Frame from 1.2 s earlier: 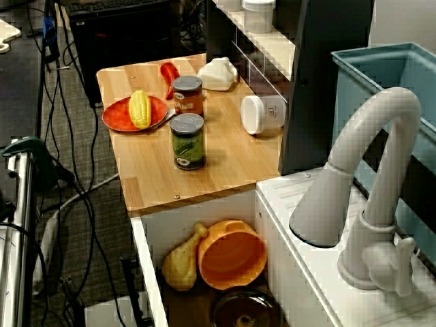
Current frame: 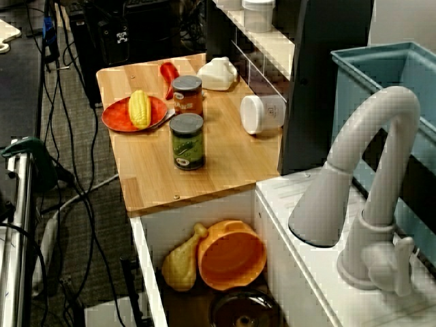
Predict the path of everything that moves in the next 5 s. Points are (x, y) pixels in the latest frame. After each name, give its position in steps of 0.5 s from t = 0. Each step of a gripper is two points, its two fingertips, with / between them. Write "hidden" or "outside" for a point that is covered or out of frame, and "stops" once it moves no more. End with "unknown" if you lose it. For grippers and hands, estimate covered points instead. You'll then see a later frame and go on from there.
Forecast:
black gripper: (91, 46)/(119, 59) (93, 49)/(122, 60) (96, 52)/(125, 60) (95, 57)/(126, 63) (96, 65)/(128, 69) (98, 76)/(128, 79) (101, 84)/(129, 87) (106, 89)/(134, 91) (109, 94)/(138, 94) (111, 96)/(140, 95) (116, 97)/(145, 95)

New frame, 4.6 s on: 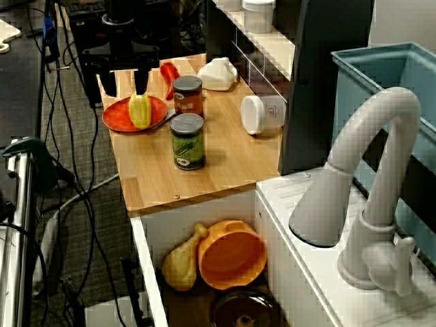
black gripper: (112, 97)/(140, 95) (118, 98)/(146, 96) (123, 100)/(152, 98) (127, 103)/(156, 103) (127, 104)/(155, 104) (122, 100)/(150, 100) (122, 100)/(150, 100) (121, 101)/(149, 101) (120, 105)/(148, 105) (124, 106)/(151, 106) (127, 107)/(155, 107)

